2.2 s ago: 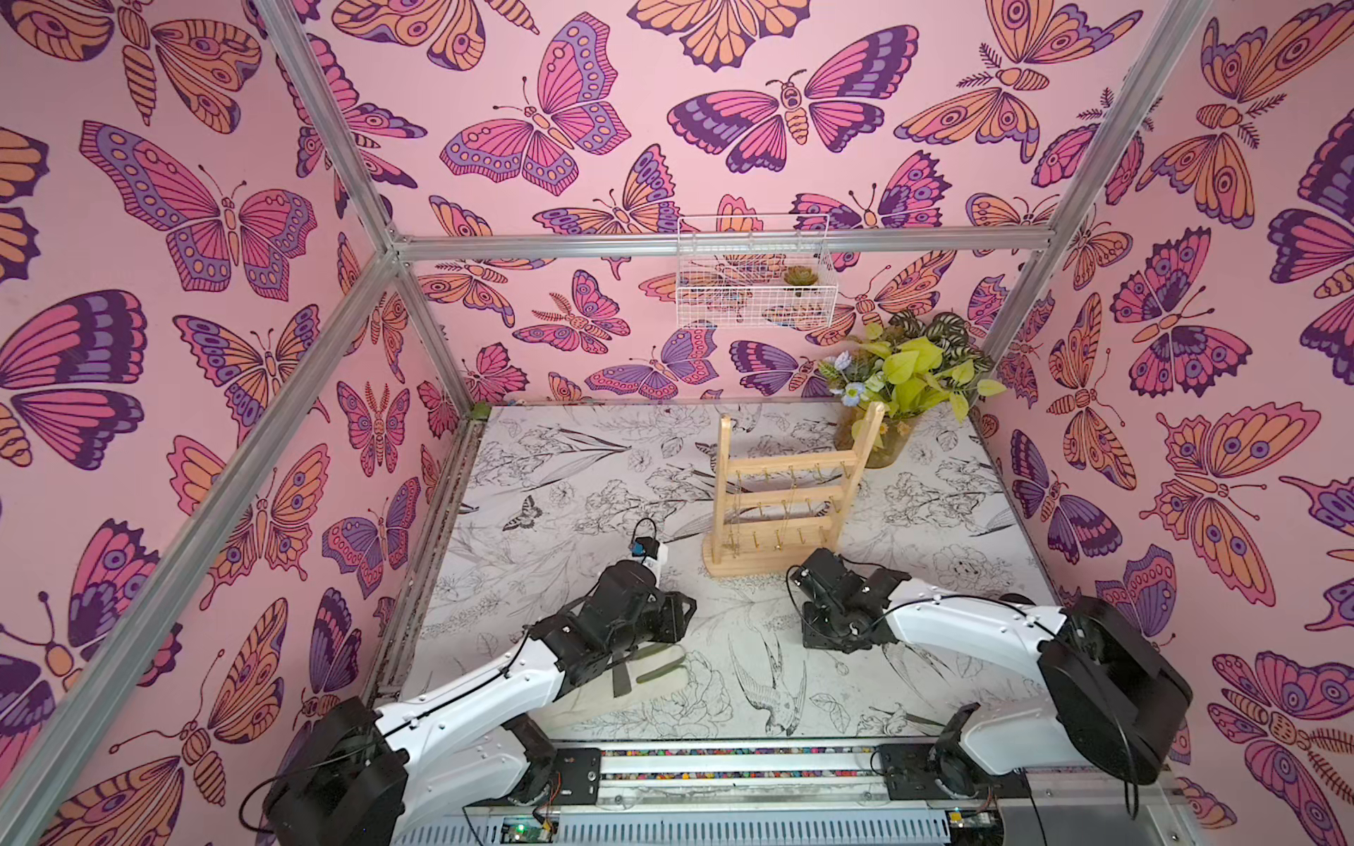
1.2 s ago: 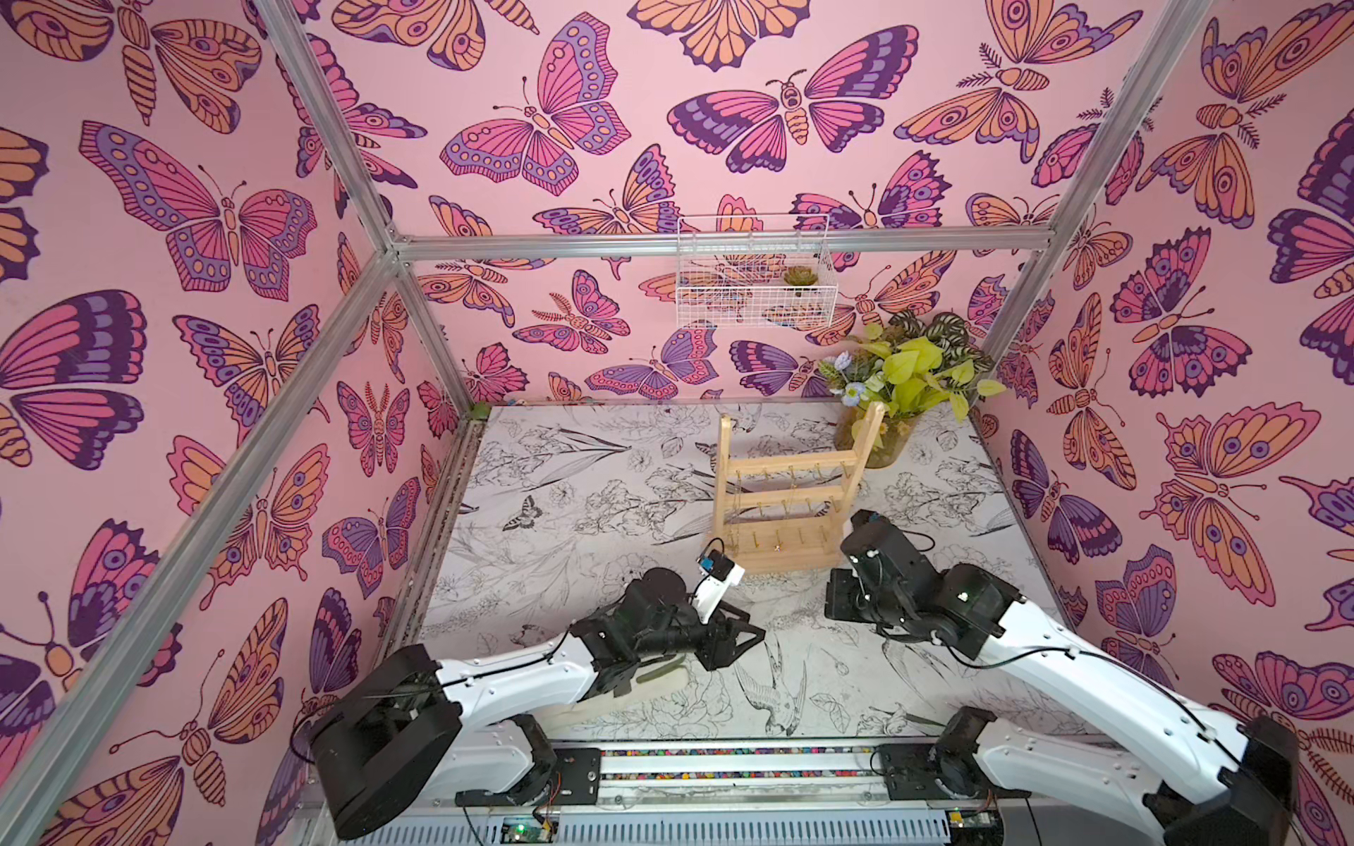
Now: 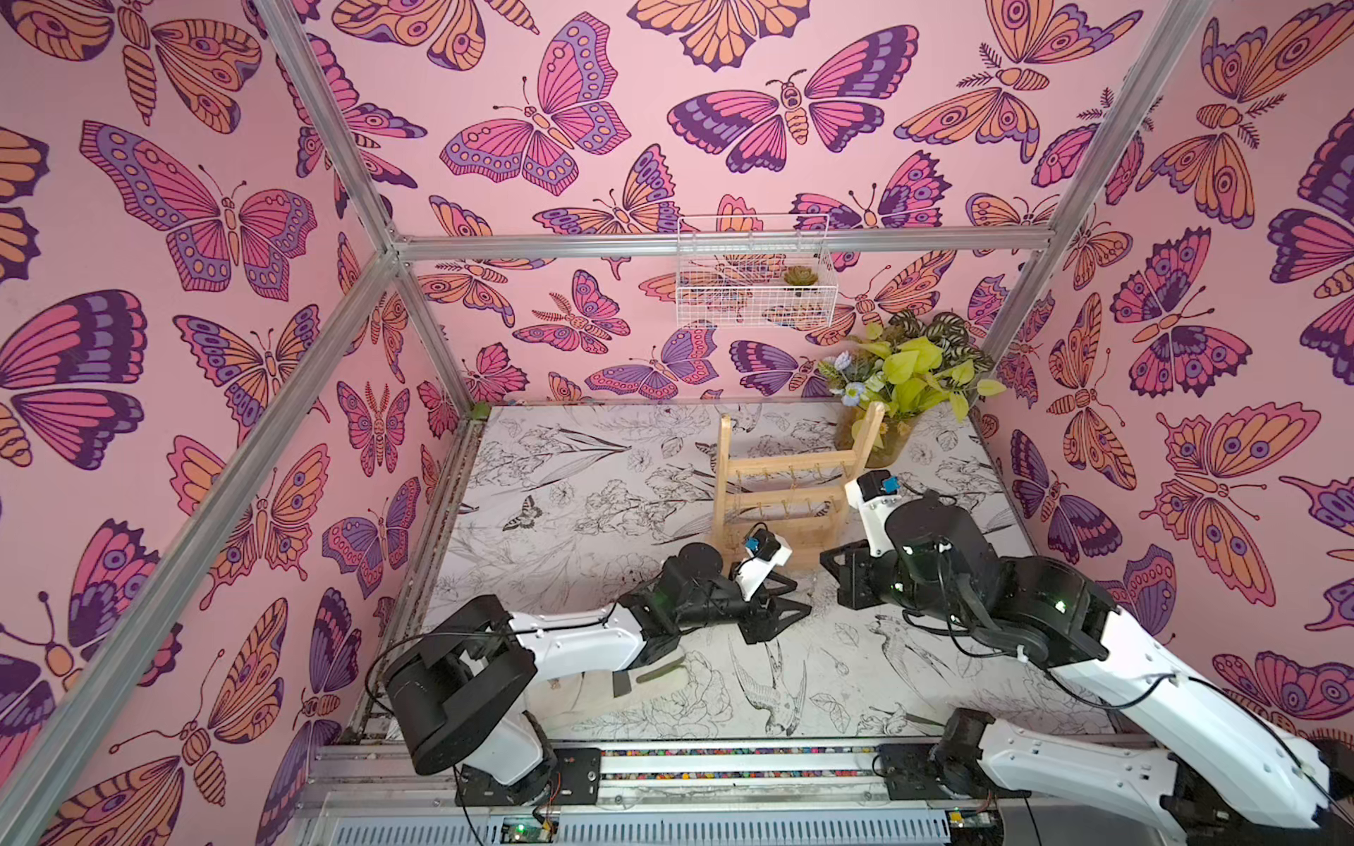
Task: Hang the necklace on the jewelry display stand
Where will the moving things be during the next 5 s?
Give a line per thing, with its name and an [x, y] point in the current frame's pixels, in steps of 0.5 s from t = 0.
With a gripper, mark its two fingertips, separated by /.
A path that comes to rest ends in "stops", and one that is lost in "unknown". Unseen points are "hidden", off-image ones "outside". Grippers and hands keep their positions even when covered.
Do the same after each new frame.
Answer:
thin chain necklace: [817, 575] [804, 580] [802, 580] [802, 580] [802, 580] [798, 580] [794, 580] [789, 583] [768, 582] [764, 575] [762, 569]
robot's left gripper: [798, 589]/[811, 612] [799, 579]/[811, 602] [800, 582]/[808, 598] [797, 579]/[805, 592] [799, 582]/[803, 589] [801, 584]/[801, 585] [794, 587]/[795, 588] [783, 577]/[784, 577] [762, 570]/[762, 570] [759, 564]/[760, 565] [757, 552]/[758, 553]
robot's right gripper: [821, 558]/[821, 558] [804, 564]/[804, 564] [801, 565]/[801, 565] [802, 564]/[802, 564] [802, 563]/[802, 563] [798, 562]/[798, 562] [795, 563]/[795, 563] [796, 577]/[813, 571] [772, 577]/[788, 565] stops

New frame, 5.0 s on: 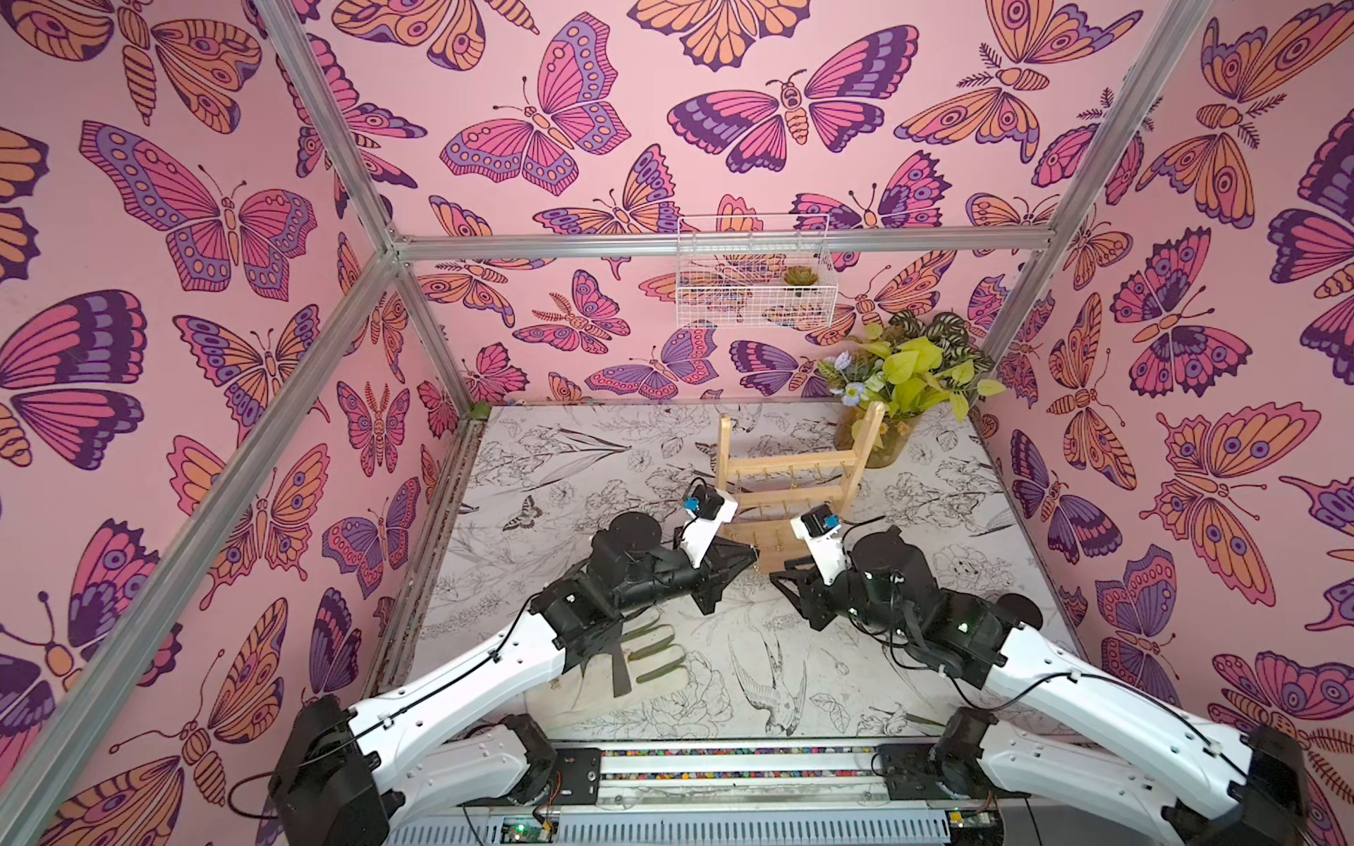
thin chain necklace: [762, 569] [757, 560] [757, 551] [757, 543] [757, 540] [761, 534] stops
robot's left gripper: [757, 552]/[758, 553] [757, 544]/[758, 544] [760, 537]/[760, 538] [760, 533]/[760, 534] [761, 529]/[762, 529] [760, 523]/[760, 523] [756, 520]/[757, 521] [759, 517]/[759, 518] [754, 512]/[754, 513] [749, 515]/[755, 520] [747, 524]/[758, 532]
robot's right gripper: [770, 577]/[784, 567] [748, 571]/[760, 559] [742, 561]/[753, 550] [749, 557]/[760, 545] [741, 543]/[748, 536] [753, 532]/[753, 531] [765, 528]/[765, 528] [751, 528]/[751, 527] [750, 525]/[750, 524] [761, 518]/[761, 517] [769, 505]/[769, 505]

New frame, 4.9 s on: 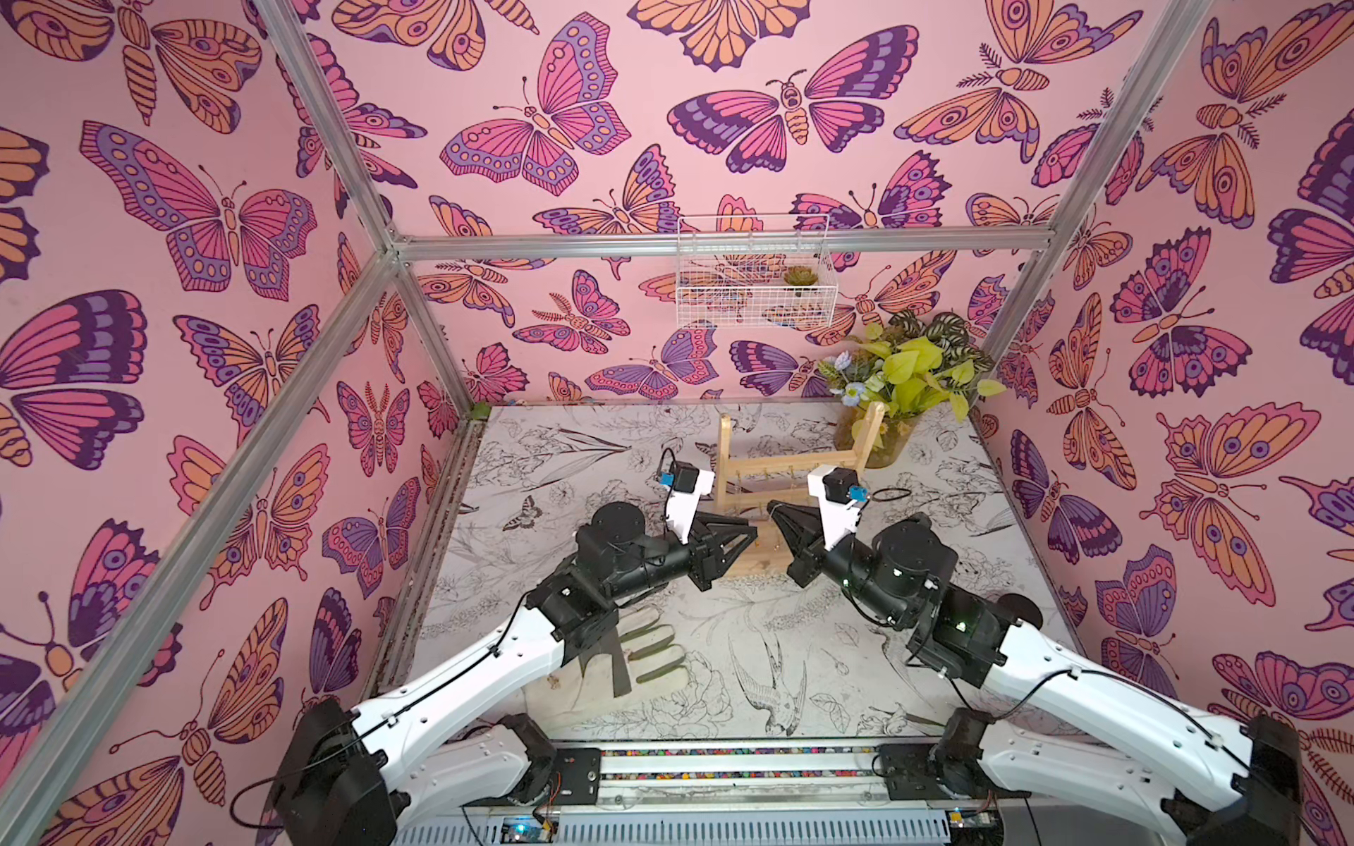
thin chain necklace: [762, 525] [762, 529] [755, 531] [757, 531] [758, 531] [762, 531] [765, 529] [795, 520] [836, 501] [854, 494] [861, 486]
robot's left gripper: [748, 524]/[757, 531] [759, 530]/[772, 541] [754, 521]/[762, 526] [755, 522]/[763, 529] [754, 522]/[762, 528] [758, 526]/[763, 530] [760, 527]/[761, 527] [783, 511]/[783, 512] [825, 496]/[826, 497] [850, 484]/[850, 485] [852, 484]/[852, 484]
robot's right gripper: [769, 506]/[769, 505] [754, 509]/[755, 509] [752, 523]/[752, 522] [756, 520]/[756, 520] [754, 524]/[754, 523] [763, 520]/[763, 520] [766, 521]/[766, 521] [804, 514]/[804, 514] [854, 485]/[854, 485] [869, 480]/[870, 480] [875, 472]/[875, 472]

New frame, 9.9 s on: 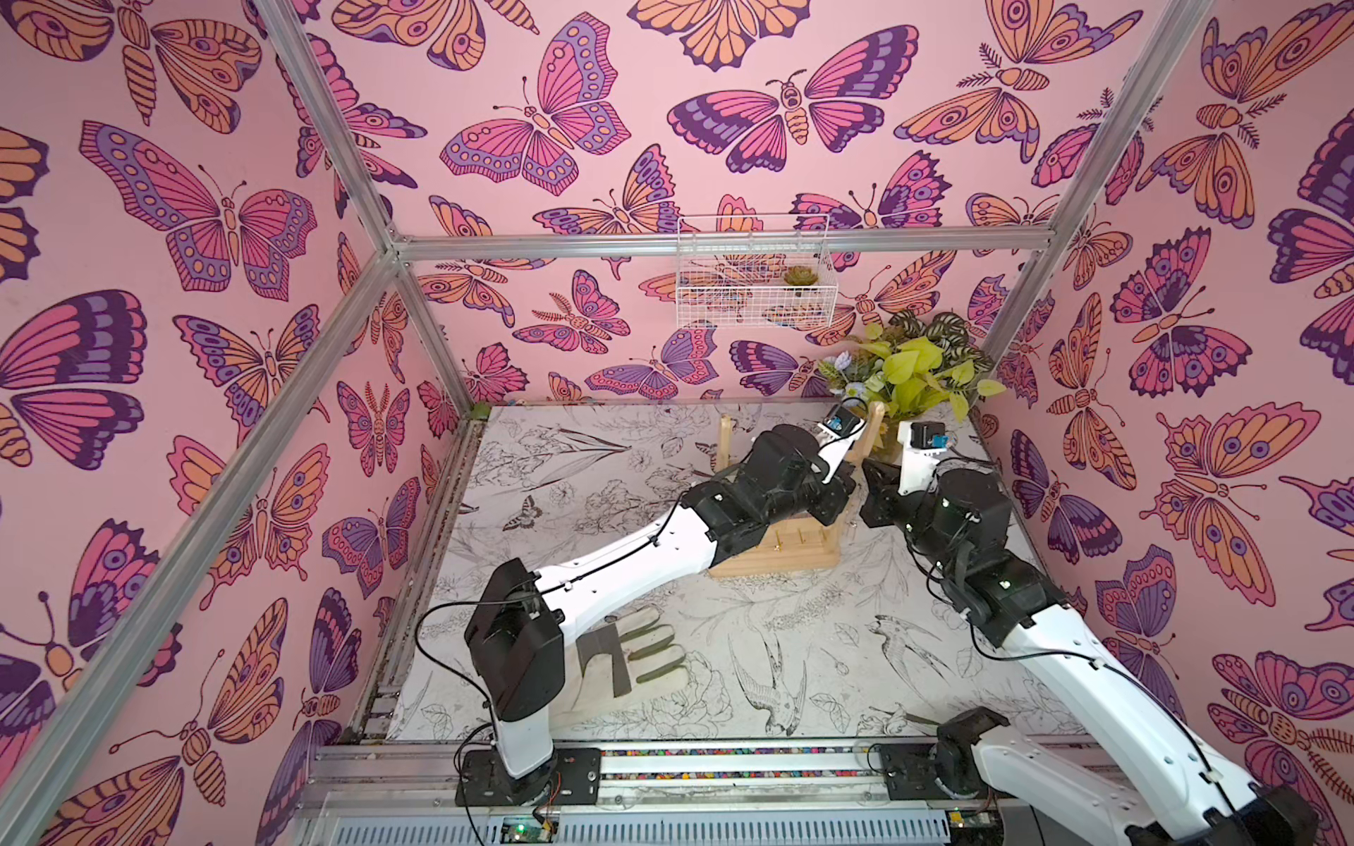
robot's left gripper: [854, 470]/[855, 470] [851, 469]/[852, 469] [850, 468]/[850, 469] [846, 465]/[846, 466] [847, 465]/[848, 465] [846, 468]/[846, 468] [843, 467]/[848, 470] [843, 461]/[855, 470] [816, 484]/[830, 493] [728, 533]/[743, 539] [713, 534]/[728, 539]
robot's right gripper: [864, 462]/[864, 462] [862, 463]/[862, 463] [860, 464]/[860, 464] [857, 464]/[857, 464] [865, 461]/[865, 461] [861, 464]/[861, 464] [856, 469]/[865, 469] [856, 475]/[872, 474] [863, 492]/[882, 491] [843, 529]/[857, 529] [834, 515]/[845, 516]

